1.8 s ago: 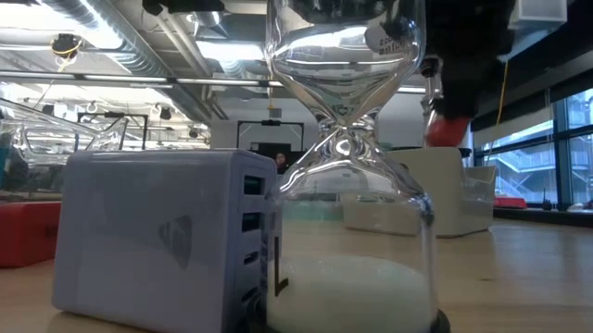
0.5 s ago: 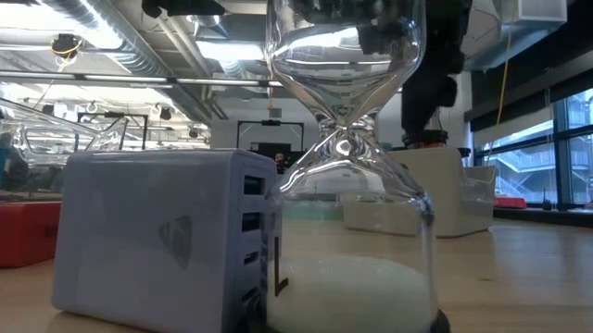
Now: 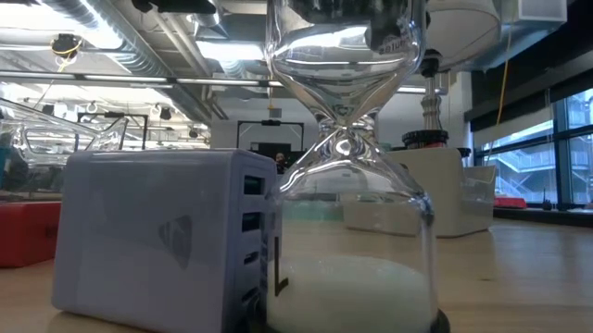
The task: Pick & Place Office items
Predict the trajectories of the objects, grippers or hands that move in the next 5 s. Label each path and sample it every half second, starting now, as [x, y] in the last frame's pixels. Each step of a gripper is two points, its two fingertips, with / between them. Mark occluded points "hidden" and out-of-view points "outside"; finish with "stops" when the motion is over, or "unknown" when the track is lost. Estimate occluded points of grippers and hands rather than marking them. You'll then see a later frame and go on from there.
glass hourglass: [346, 130] [346, 130] [346, 130] [346, 130] [346, 130] [346, 130] [353, 129] [363, 129] [369, 130] [396, 91] [423, 30]
robot's left gripper: [216, 9]/outside outside outside outside outside outside [383, 7]/outside outside [411, 33]/outside [411, 39]/outside outside
robot's right gripper: [386, 29]/[378, 57] outside outside outside outside outside outside outside outside outside outside

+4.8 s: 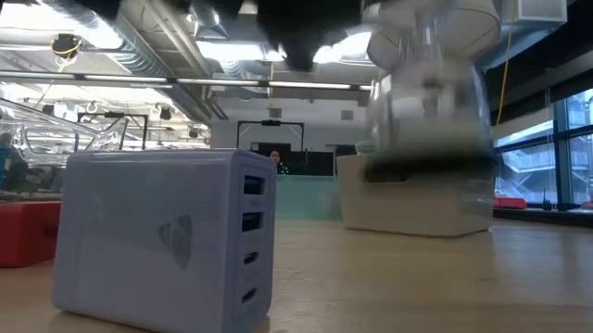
glass hourglass: [423, 30] hidden hidden hidden hidden hidden hidden hidden hidden [407, 78] [440, 101]
robot's right gripper: outside outside outside outside outside outside outside outside outside/[305, 6] [428, 59]/[437, 74] [463, 91]/[470, 95]

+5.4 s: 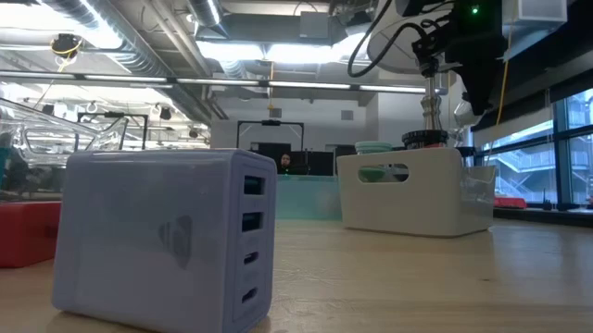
glass hourglass: [466, 120] [463, 126] [461, 132] [450, 124] [449, 133] [455, 153] [458, 166] [459, 168] [459, 168] [460, 175] [461, 180]
robot's left gripper: outside outside outside outside outside [214, 1]/outside [214, 1]/outside [229, 26]/[245, 14] [247, 124]/[269, 112] [220, 180]/[244, 181] [209, 211]/[233, 214]
robot's right gripper: [480, 109]/[482, 104] [467, 111]/[468, 110] [475, 125]/[472, 124] [468, 116]/[464, 112] [465, 129]/[451, 124] [466, 135]/[445, 130] [448, 126]/[427, 117] [400, 12]/[396, 13] outside outside outside

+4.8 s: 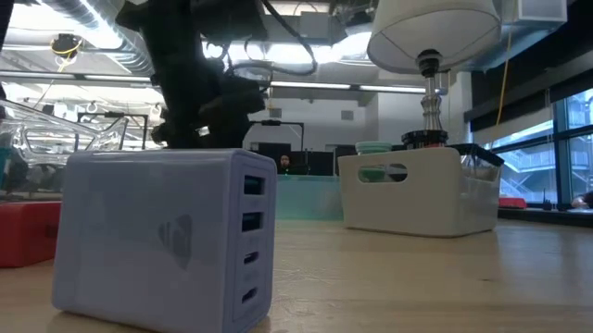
small pale yellow item: hidden hidden [273, 144] [293, 164] [295, 188] [297, 199] [298, 208] stops
robot's left gripper: [214, 190]/[239, 190] [206, 222]/[224, 226] [280, 148]/[289, 149] [291, 177]/[301, 176] [287, 194]/[298, 193] [280, 165]/[292, 162] [218, 139]/[222, 141] [214, 141]/[222, 143] [209, 163]/[215, 167] [201, 191]/[208, 197] [201, 194]/[206, 196]

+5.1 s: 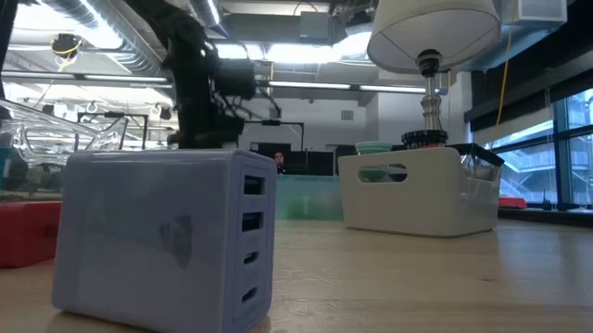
red square pad: hidden [257, 137] [280, 156] [277, 179] [273, 186] [270, 195] stops
robot's left gripper: [203, 187]/[208, 189] [255, 112]/[261, 108] [274, 163]/[280, 160] [271, 182]/[275, 181] [263, 184]/[266, 184] [262, 184]/[267, 184] [262, 126]/[268, 121] [243, 98]/[245, 85] [213, 115]/[221, 98] [180, 199]/[183, 203] [135, 213]/[127, 222]

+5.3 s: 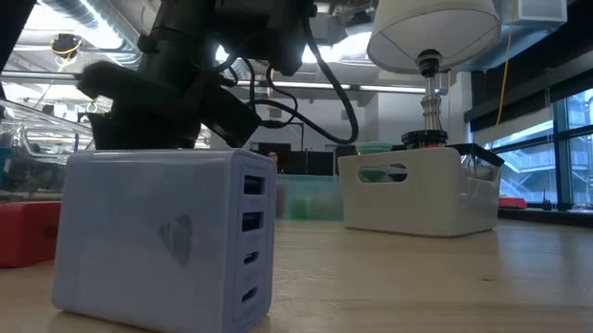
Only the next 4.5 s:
robot's left gripper: [132, 213]/[116, 220] [100, 215]/[51, 208] [116, 216]/[58, 220] [157, 220]/[105, 226] [242, 211]/[221, 217] [230, 203]/[230, 206] [230, 196]/[241, 205] [230, 203]/[241, 213] [229, 215]/[236, 227] [216, 242]/[222, 255]

